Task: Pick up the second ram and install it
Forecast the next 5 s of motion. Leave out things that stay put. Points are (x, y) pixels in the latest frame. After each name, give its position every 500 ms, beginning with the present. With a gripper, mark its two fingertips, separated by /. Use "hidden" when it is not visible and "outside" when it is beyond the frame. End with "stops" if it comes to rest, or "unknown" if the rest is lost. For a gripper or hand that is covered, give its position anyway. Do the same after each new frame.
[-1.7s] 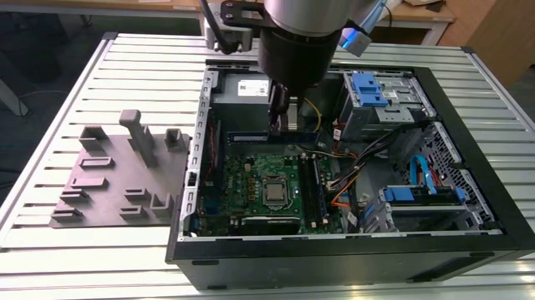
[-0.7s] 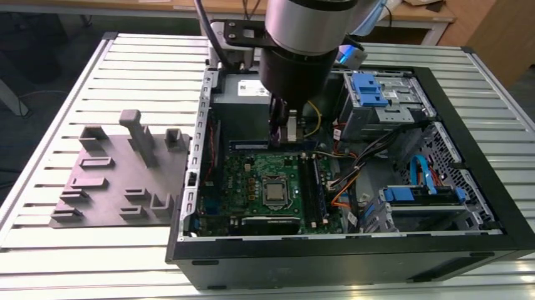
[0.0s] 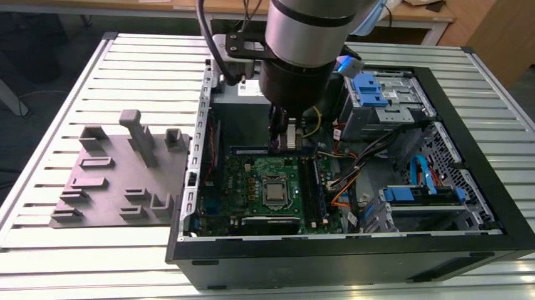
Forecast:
blue RAM stick: (273, 151) (274, 154) (275, 159) (278, 166) (288, 173) (293, 178) (295, 183) stops
gripper: (275, 148)/(276, 150) (275, 152)/(276, 154) (276, 156)/(276, 158) (276, 165)/(277, 167) (286, 170)/(287, 172) (292, 173)/(292, 175) (292, 179)/(292, 181) stops

